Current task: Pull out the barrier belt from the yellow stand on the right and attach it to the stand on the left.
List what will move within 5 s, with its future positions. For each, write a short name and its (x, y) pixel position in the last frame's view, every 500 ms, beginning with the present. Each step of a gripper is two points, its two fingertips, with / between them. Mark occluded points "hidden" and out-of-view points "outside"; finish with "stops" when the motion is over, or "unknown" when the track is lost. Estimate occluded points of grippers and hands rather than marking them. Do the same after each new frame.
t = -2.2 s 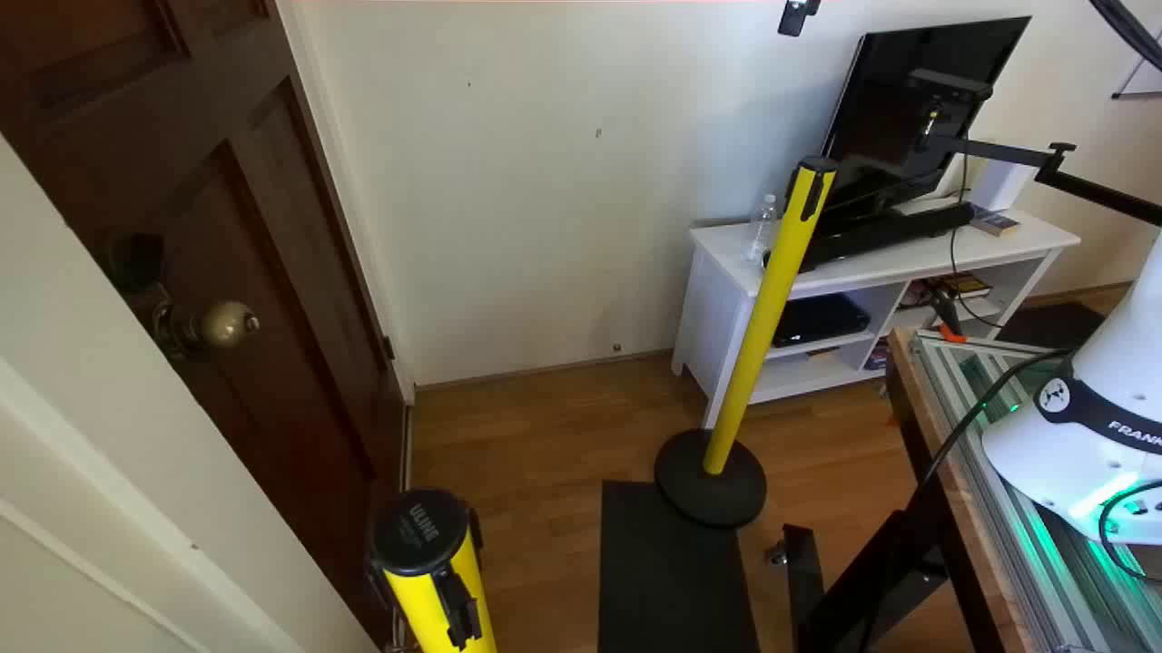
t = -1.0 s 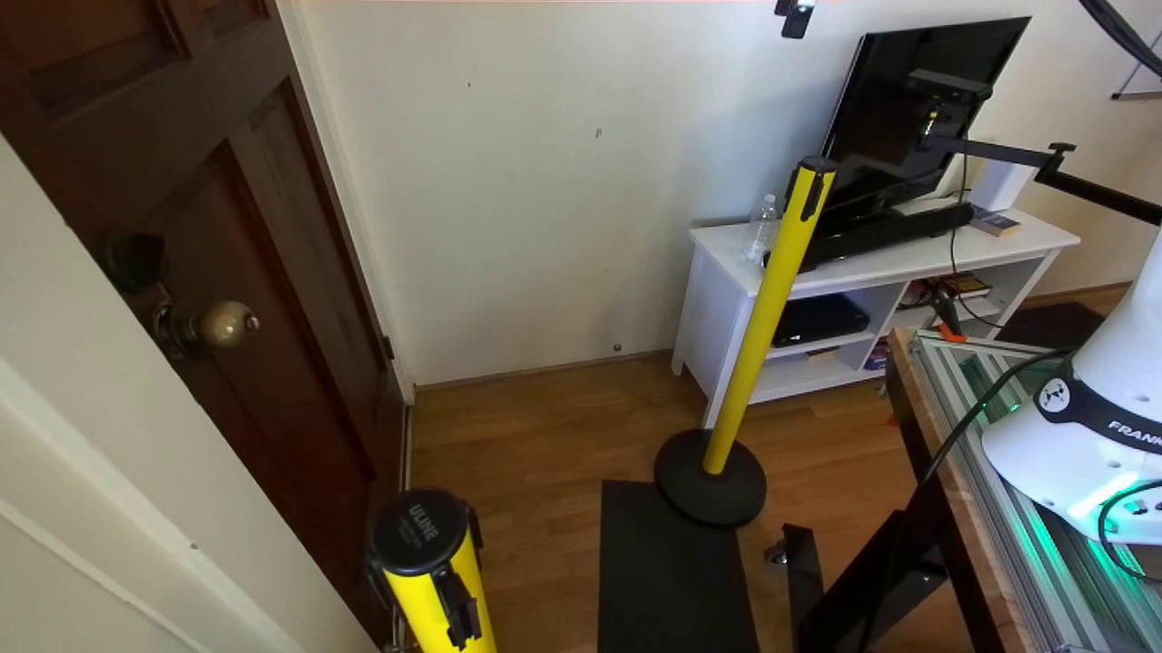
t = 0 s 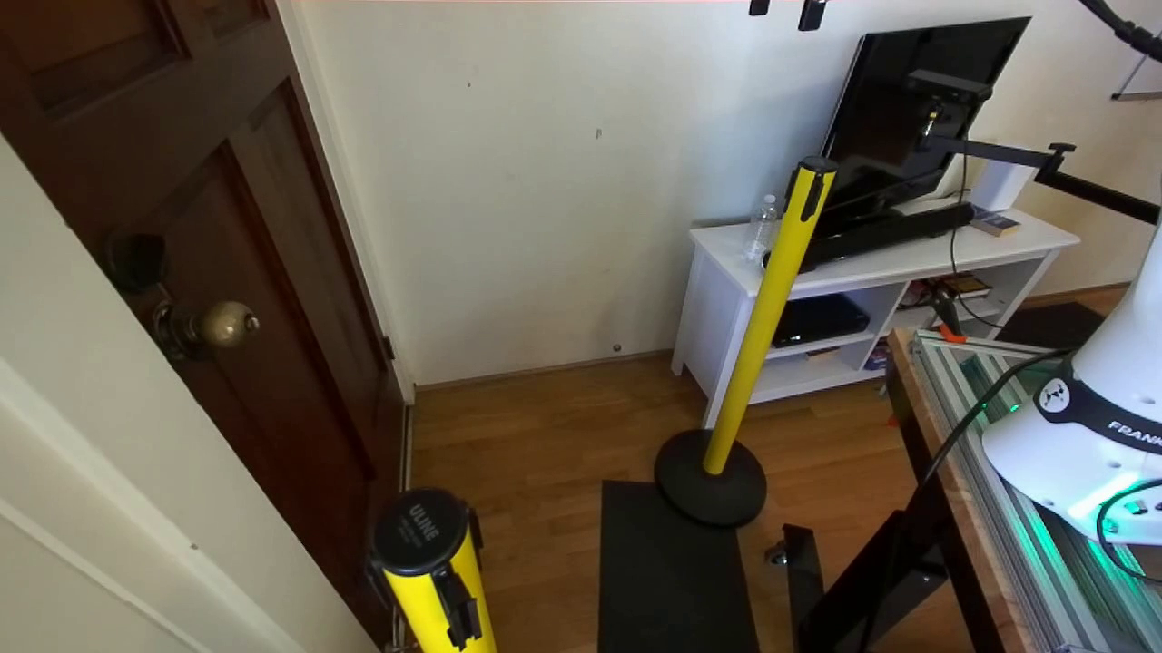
gripper: (759, 15)/(804, 29) (773, 16)/(835, 27) (789, 14)/(866, 11) (795, 11)/(874, 4) (795, 10)/(874, 4) (795, 11)/(873, 4) (795, 11)/(873, 5) (791, 24)/(867, 19) (794, 106)/(858, 112) (810, 153)/(867, 165) (804, 153)/(861, 165)

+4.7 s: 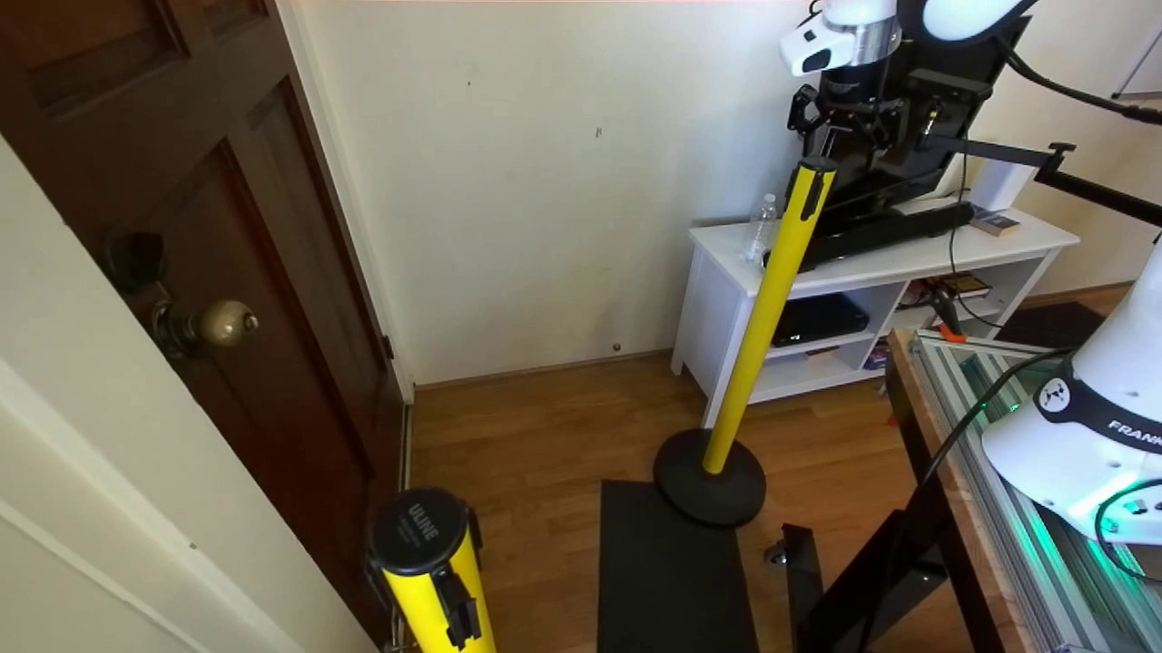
yellow and black striped barrier belt: (812, 194) (812, 194) (812, 194) (812, 194) (812, 194) (812, 194) (812, 194) (812, 194) (811, 195) (804, 197) (785, 206)
gripper: (810, 153)/(867, 166) (803, 160)/(860, 172) (813, 174)/(868, 185) (806, 184)/(858, 194) (805, 185)/(856, 195) (801, 188)/(851, 197) (794, 189)/(843, 198) (799, 193)/(822, 198) (806, 199)/(816, 201) (798, 200)/(808, 202) (756, 215)/(767, 217)

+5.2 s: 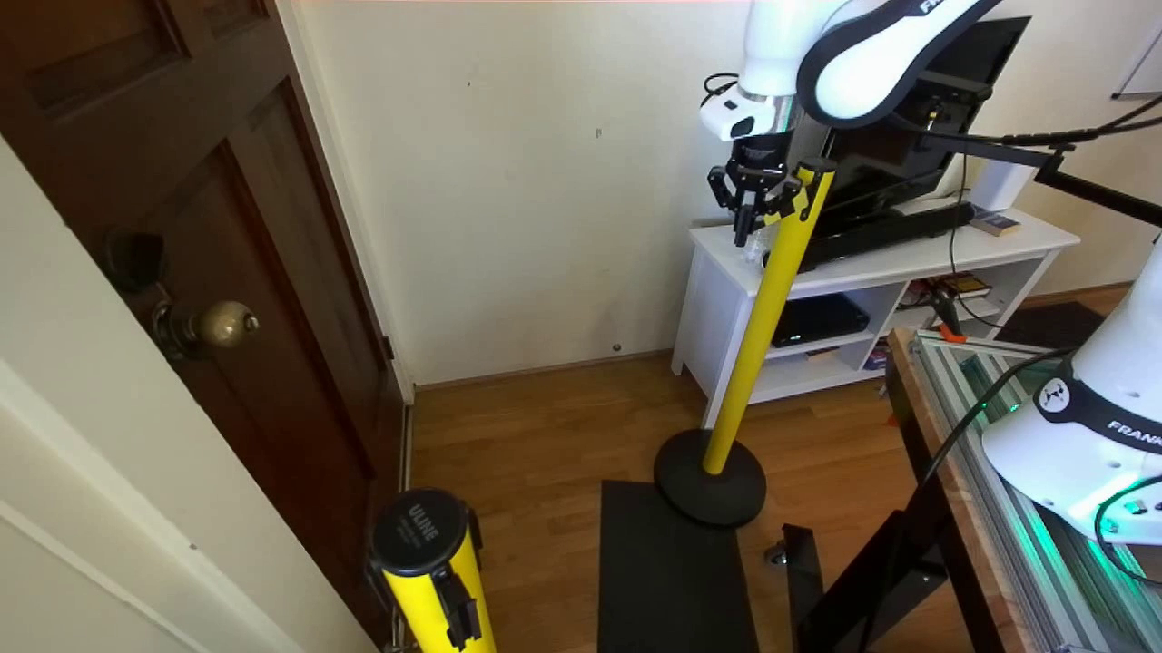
yellow and black striped barrier belt: (775, 210) (751, 229) (742, 236) (734, 242) (721, 249) (685, 267) (665, 287) (646, 308) (647, 319) (644, 322) (624, 329)
gripper: (739, 229)/(750, 231) (692, 271)/(705, 273) (653, 300)/(668, 304) (645, 304)/(660, 309) (643, 305)/(658, 309) (570, 331)/(585, 337) (495, 396)/(510, 405) (493, 399)/(508, 408) (512, 424)/(528, 433) (508, 427)/(525, 437) (460, 438)/(476, 449)

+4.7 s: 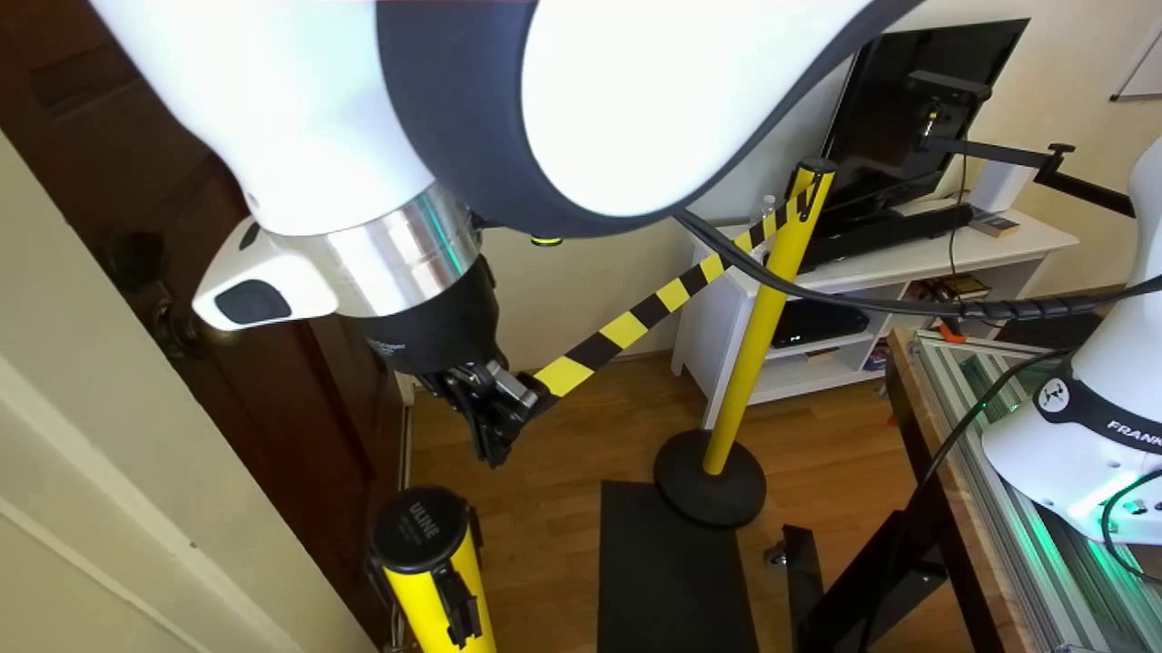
yellow and black striped barrier belt: (637, 321) (612, 336) (612, 337) (628, 336) (631, 339) (633, 343) (623, 366) (612, 391) (612, 399) (620, 386) (622, 373)
yellow stanchion with black cap: (434, 575) (434, 575) (434, 575) (434, 575) (434, 575) (434, 575) (430, 578) (427, 581) (426, 581) (424, 580) (407, 583)
gripper: (491, 426)/(507, 436) (439, 454)/(454, 465) (439, 454)/(454, 466) (471, 457)/(486, 469) (474, 461)/(490, 473) (477, 471)/(492, 484) (478, 482)/(492, 497) (477, 494)/(490, 512) (481, 500)/(493, 518) (478, 501)/(489, 520) (462, 506)/(472, 526)

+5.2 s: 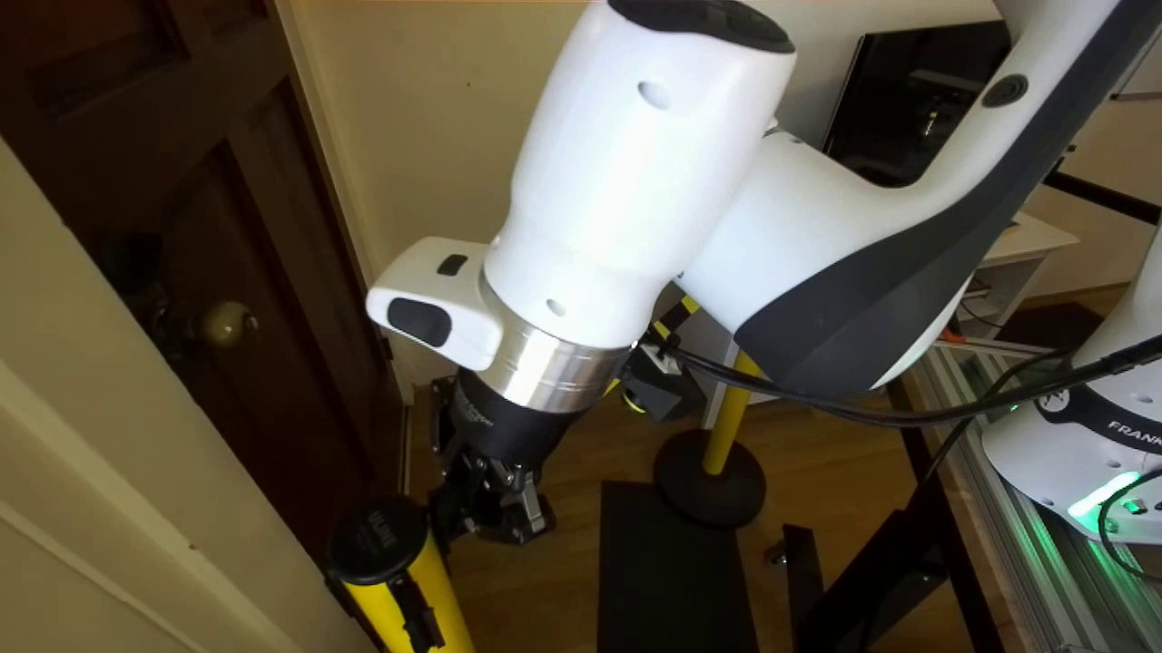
yellow stanchion with black cap: (398, 584) (411, 582) (428, 581) stops
gripper: (451, 509)/(461, 529) (447, 523)/(462, 551) (450, 528)/(502, 598) (453, 499)/(528, 581) (460, 466)/(559, 554) (506, 415)/(605, 489) (546, 415)/(584, 442) (545, 408)/(546, 408) (491, 407)/(491, 408) (438, 436)/(438, 437) (437, 470)/(438, 471)

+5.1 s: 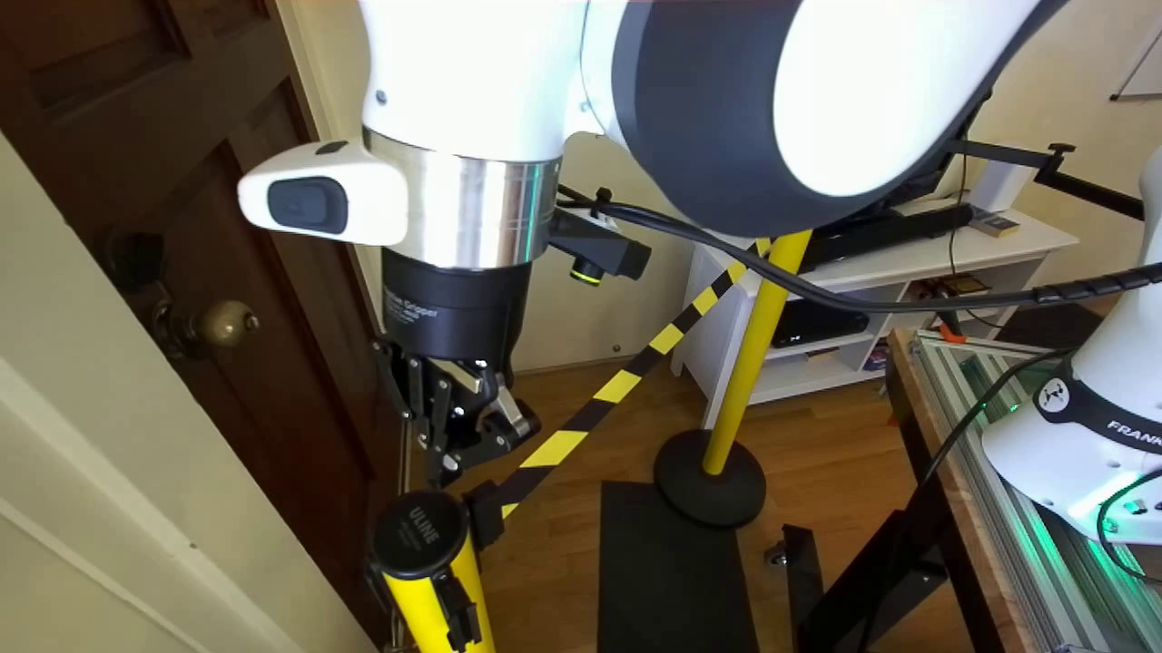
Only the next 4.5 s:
gripper: (443, 475)/(444, 476) (474, 480)/(474, 480) (489, 481)/(489, 481) (508, 478)/(509, 479) (520, 480)/(521, 481) (508, 470)/(509, 470) (499, 466)/(500, 466) (477, 466)/(478, 466) (470, 468)/(471, 469) (472, 475)/(472, 475)

